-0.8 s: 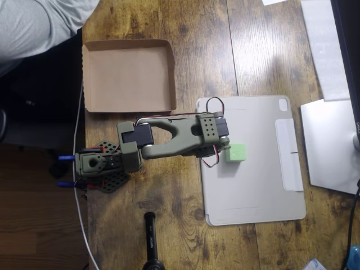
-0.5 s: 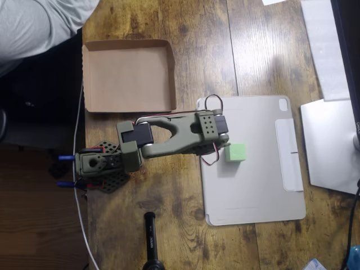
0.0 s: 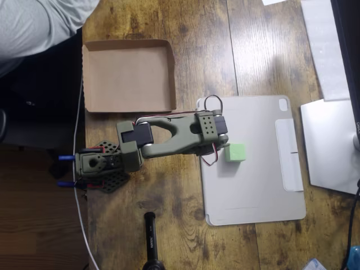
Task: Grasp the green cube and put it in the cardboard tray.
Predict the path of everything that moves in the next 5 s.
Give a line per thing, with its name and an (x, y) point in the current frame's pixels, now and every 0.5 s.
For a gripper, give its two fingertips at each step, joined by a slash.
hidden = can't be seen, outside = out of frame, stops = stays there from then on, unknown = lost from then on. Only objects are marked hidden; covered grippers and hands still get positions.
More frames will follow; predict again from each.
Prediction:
gripper: (163, 153)/(163, 153) (166, 155)/(166, 155) (167, 154)/(167, 154) (213, 156)/(214, 156) (217, 149)/(231, 147) (216, 151)/(234, 148) (216, 159)/(235, 156) (217, 160)/(232, 158) (218, 159)/(226, 158) (220, 156)/(228, 155) (219, 133)/(227, 131)

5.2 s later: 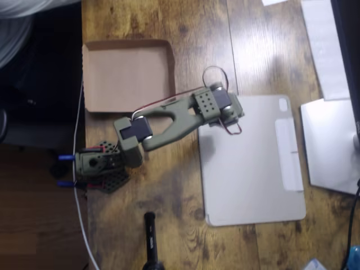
gripper: (213, 124)/(222, 121) (190, 109)/(199, 104) (171, 104)/(180, 98) (135, 87)/(140, 76) (130, 91)/(134, 77) (142, 93)/(149, 79) (184, 139)/(199, 136) (172, 149)/(183, 148) (171, 152)/(182, 150) (176, 154)/(177, 154) (167, 152)/(167, 152)

